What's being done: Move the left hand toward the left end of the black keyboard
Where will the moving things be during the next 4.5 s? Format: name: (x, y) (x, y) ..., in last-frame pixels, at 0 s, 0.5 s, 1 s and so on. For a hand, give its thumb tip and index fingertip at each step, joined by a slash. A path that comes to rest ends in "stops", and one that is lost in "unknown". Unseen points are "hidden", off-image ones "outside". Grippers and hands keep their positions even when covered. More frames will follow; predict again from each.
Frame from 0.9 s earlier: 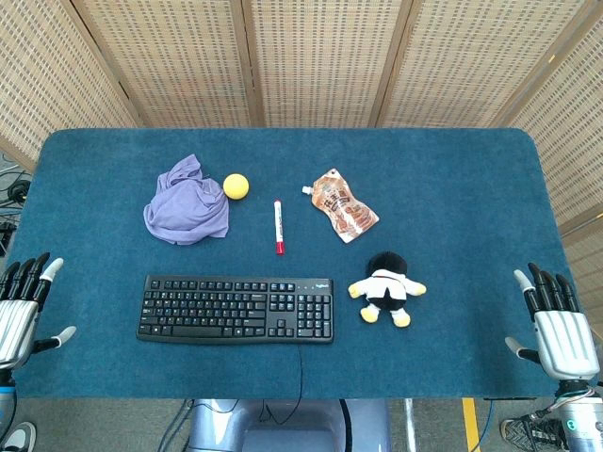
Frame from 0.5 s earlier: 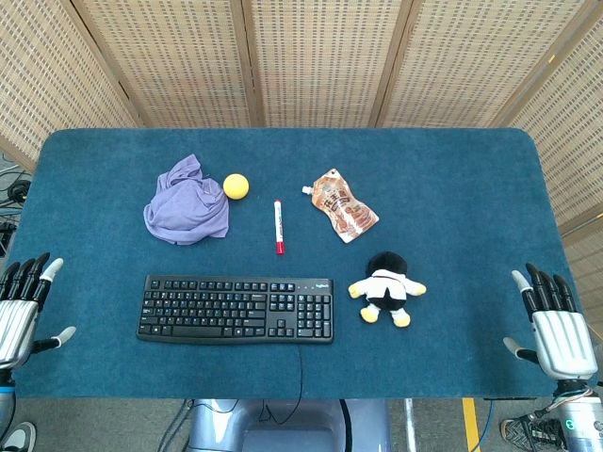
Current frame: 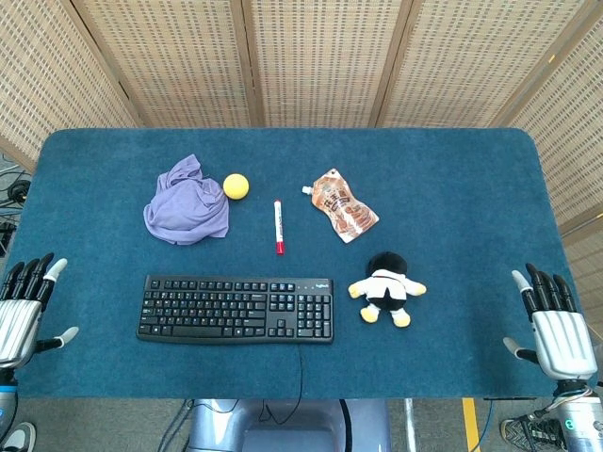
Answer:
left robot hand: (77, 328)/(66, 260) (79, 324)/(73, 262) (87, 325)/(103, 277) (94, 343)/(118, 306) (102, 351)/(126, 320) (112, 349)/(135, 319) (120, 348)/(144, 319) (122, 347)/(145, 316) (123, 346)/(146, 314) (126, 336)/(149, 302)

